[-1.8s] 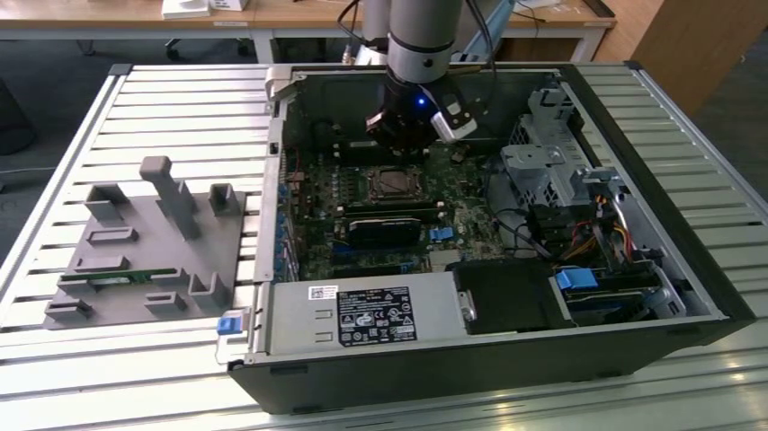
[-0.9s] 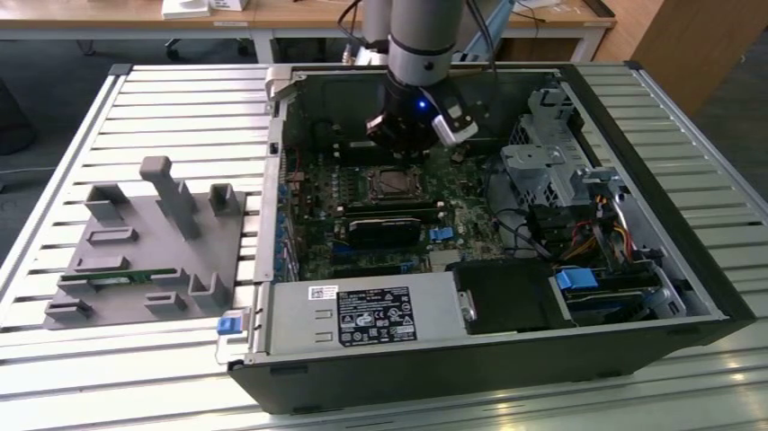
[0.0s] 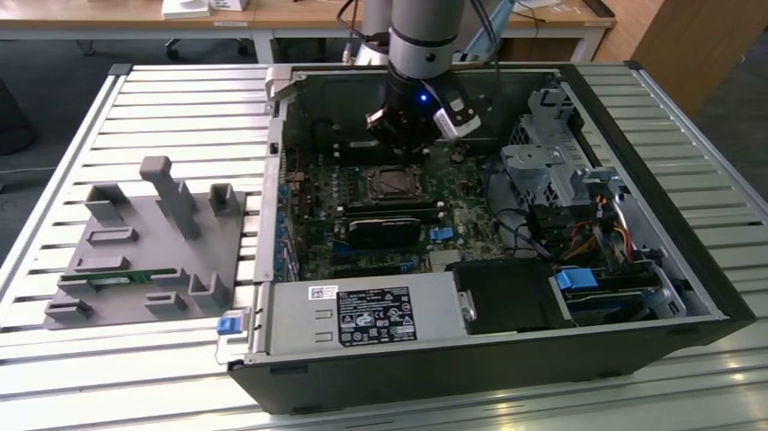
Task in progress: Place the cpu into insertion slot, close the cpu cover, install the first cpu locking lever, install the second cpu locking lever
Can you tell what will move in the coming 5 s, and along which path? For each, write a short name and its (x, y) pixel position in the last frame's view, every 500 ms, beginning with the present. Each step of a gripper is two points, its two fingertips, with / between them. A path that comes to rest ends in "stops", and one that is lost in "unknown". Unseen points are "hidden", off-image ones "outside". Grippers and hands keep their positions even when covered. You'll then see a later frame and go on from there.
gripper: (404, 170)/(404, 170) (405, 164)/(404, 164) (405, 165)/(405, 165) (407, 171)/(406, 171) (408, 176)/(408, 176) (408, 177)/(407, 177) (407, 177)/(407, 177) (408, 179)/(407, 179) (409, 183)/(408, 183) (409, 186)/(409, 186) (410, 189)/(409, 189)

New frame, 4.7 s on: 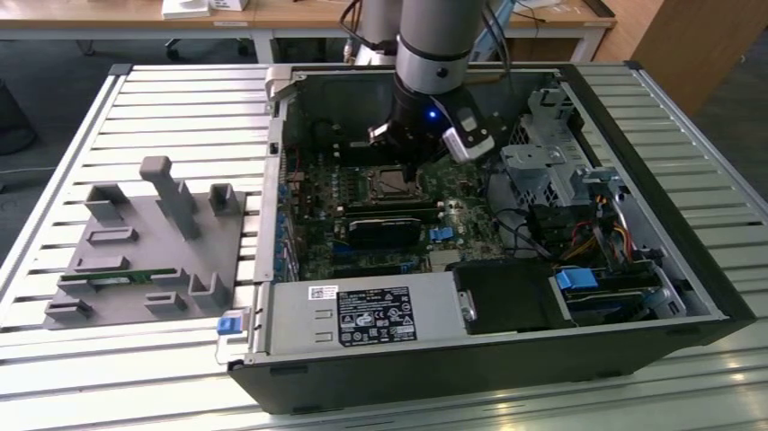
gripper: (409, 187)/(409, 187) (410, 191)/(409, 191) (408, 194)/(408, 194) (406, 196)/(406, 196) (401, 199)/(401, 199) (392, 201)/(391, 201) stops

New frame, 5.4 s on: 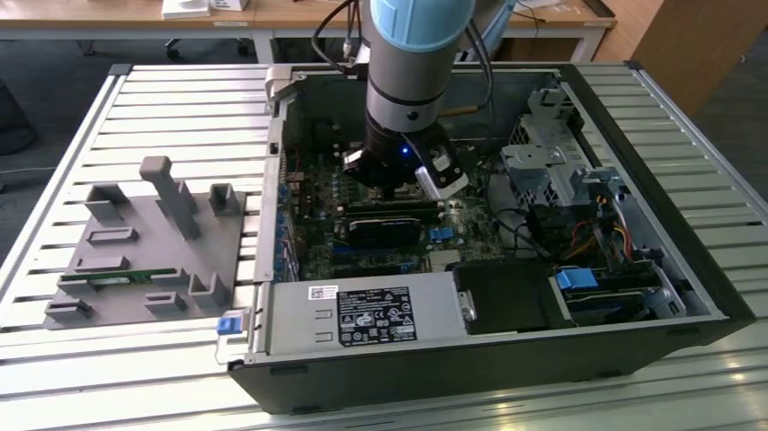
gripper: (387, 205)/(387, 205) (383, 207)/(383, 207) (380, 208)/(380, 208) (379, 211)/(379, 211) (379, 211)/(379, 211) (377, 211)/(377, 211) stops

